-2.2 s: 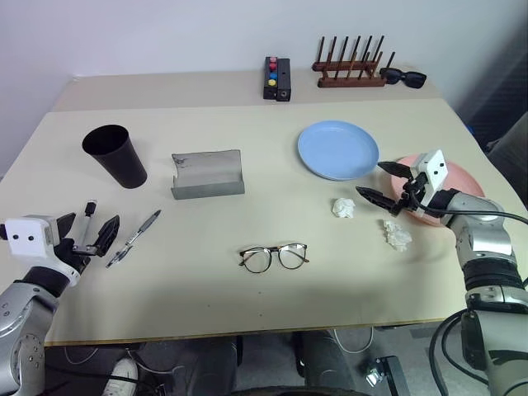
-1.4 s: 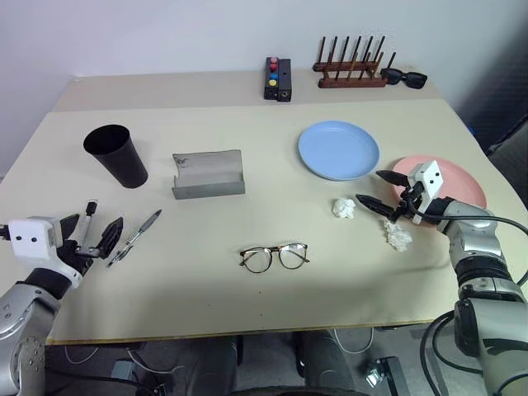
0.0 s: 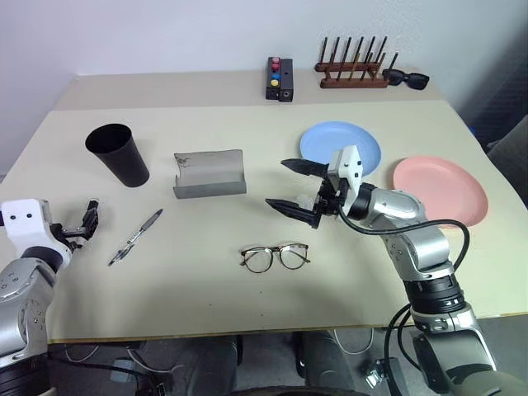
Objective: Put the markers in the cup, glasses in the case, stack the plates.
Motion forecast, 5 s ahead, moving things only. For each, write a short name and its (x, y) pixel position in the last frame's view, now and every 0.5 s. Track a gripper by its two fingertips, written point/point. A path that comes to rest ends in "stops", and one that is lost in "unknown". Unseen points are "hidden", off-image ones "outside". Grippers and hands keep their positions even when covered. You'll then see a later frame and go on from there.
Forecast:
white marker with black cap: (84, 229) (84, 229) (83, 229) hidden (26, 104) (59, 108) (91, 111) hidden (106, 157) stops
crumpled white paper ball: (306, 203) hidden hidden hidden hidden hidden hidden hidden (293, 202) hidden hidden
left gripper: (48, 210)/(96, 208) (58, 216)/(102, 214) (74, 219)/(95, 218) (40, 167)/(46, 166) (20, 95)/(29, 94) (52, 101)/(61, 99) (84, 106)/(92, 105) (75, 109)/(102, 105) (85, 126)/(125, 132) (109, 186)/(146, 198) (133, 227)/(154, 237)
right gripper: (280, 162)/(265, 200) (238, 186)/(230, 230) (225, 196)/(218, 242) (226, 191)/(217, 236) (222, 166)/(209, 212) (226, 155)/(210, 199) (230, 144)/(210, 186) (229, 146)/(208, 188) (239, 148)/(221, 190) (243, 164)/(231, 208) (243, 178)/(236, 223)

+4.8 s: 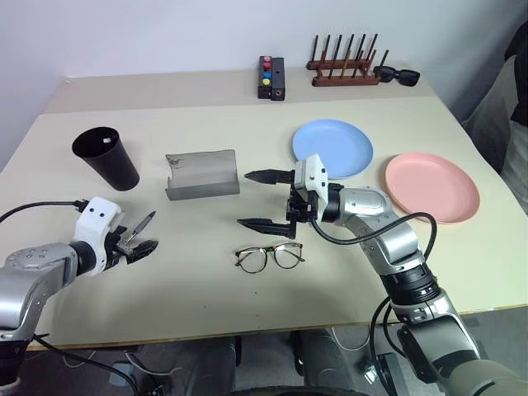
clear pen with gray grip: (127, 242) (133, 243) (98, 109) (86, 107) (86, 110) hidden hidden (110, 151) stops
gray glasses case: (201, 175) (201, 175) (206, 174) (206, 174) (206, 174) (206, 174) (206, 174) (200, 175) (207, 183) (224, 202) (226, 206)
left gripper: (125, 228)/(158, 242) (144, 227)/(148, 230) (94, 99)/(102, 99) (78, 96)/(86, 95) (78, 101)/(87, 99) (66, 105)/(101, 103) (103, 84)/(148, 94) (180, 165)/(199, 188) (189, 195)/(199, 211) (207, 217)/(215, 227) (222, 225)/(227, 242)
right gripper: (244, 176)/(237, 220) (242, 181)/(236, 228) (241, 182)/(234, 229) (231, 175)/(220, 221) (226, 170)/(213, 216) (224, 170)/(211, 215) (231, 167)/(218, 212) (256, 170)/(245, 214) (263, 175)/(251, 217) (268, 174)/(255, 216) (279, 177)/(266, 218)

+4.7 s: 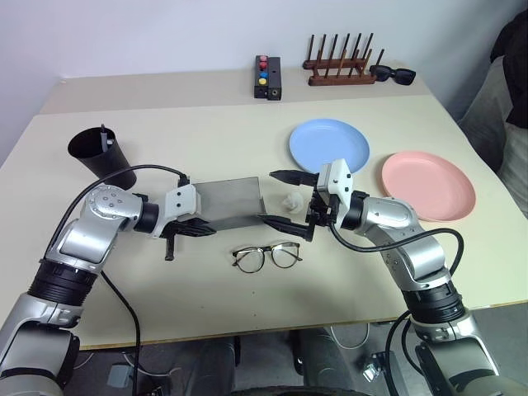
gray glasses case: (225, 205) (226, 206) (227, 207) (228, 208) (228, 208) (231, 208) (231, 208) (231, 208) (231, 209) (230, 213) (231, 215)
clear-lens eyeglasses: (267, 257) (267, 257) (267, 257) (267, 257) (269, 257) (270, 250) (239, 213) (234, 215) (230, 217) stops
left gripper: (210, 223)/(217, 232) (230, 227)/(233, 248) (250, 231)/(249, 264) (267, 236)/(263, 277) (272, 246)/(270, 272) (271, 248)/(272, 254) (241, 211)/(241, 217) (237, 214)/(238, 219) (234, 212)/(235, 219) (225, 183)/(227, 196) (216, 176)/(218, 180)
right gripper: (269, 174)/(257, 215) (285, 180)/(272, 219) (301, 185)/(287, 223) (315, 190)/(299, 226) (320, 193)/(302, 228) (320, 192)/(301, 226) (325, 191)/(307, 224) (320, 193)/(302, 227) (315, 196)/(297, 229) (311, 195)/(293, 229) (304, 194)/(287, 229)

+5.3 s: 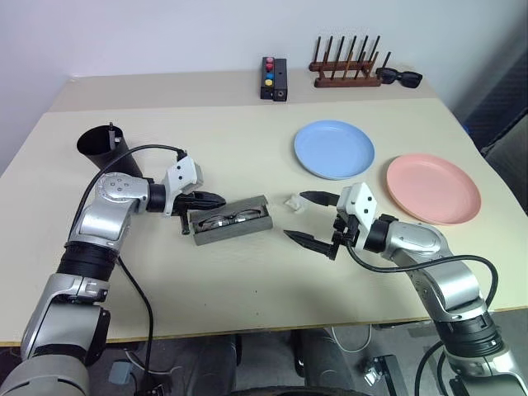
blue plate: (334, 149) (334, 149) (334, 149) (337, 147) (363, 139) (427, 152) (436, 181) (436, 186) stops
crumpled white paper ball: (297, 203) (297, 203) (297, 203) (297, 203) (297, 203) (297, 203) (297, 203) (297, 203) (298, 202) (324, 190) (418, 161)
left gripper: (224, 199)/(226, 203) (228, 206)/(229, 211) (228, 196)/(229, 200) (233, 210)/(234, 214) (243, 202)/(245, 206) (253, 202)/(255, 206) (256, 205)/(258, 209) (243, 197)/(245, 201) (232, 195)/(233, 198) (233, 194)/(235, 197) (246, 197)/(247, 200)
right gripper: (299, 194)/(283, 230) (301, 190)/(284, 226) (313, 177)/(293, 210) (341, 158)/(321, 183) (352, 172)/(346, 178) (415, 190)/(408, 195) (429, 186)/(412, 211) (379, 171)/(360, 198) (314, 181)/(294, 203) (331, 188)/(324, 194) (427, 160)/(414, 168)

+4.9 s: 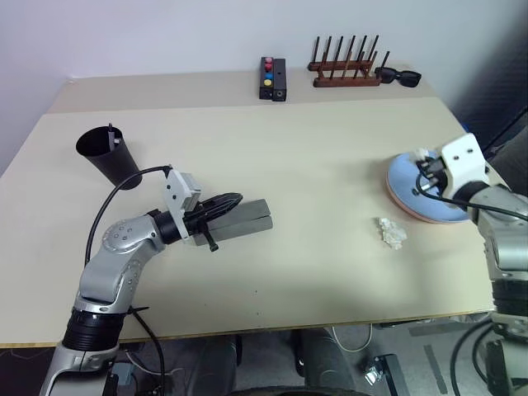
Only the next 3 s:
crumpled white paper ball: (420, 157) (411, 180) (408, 190) stops
crumpled white tissue: (393, 233) (393, 233) (398, 228) (413, 213) (427, 198) hidden (432, 196)
left gripper: (241, 195)/(243, 198) (266, 206)/(267, 210) (279, 212)/(281, 216) (279, 211)/(281, 215) (280, 210)/(281, 214) (221, 206)/(224, 210) (166, 213)/(168, 216)
right gripper: (426, 158)/(417, 163) (430, 168)/(403, 186) (417, 193)/(389, 213) (425, 193)/(405, 207) (434, 194)/(422, 200) (397, 182)/(375, 198) (365, 182)/(342, 206)

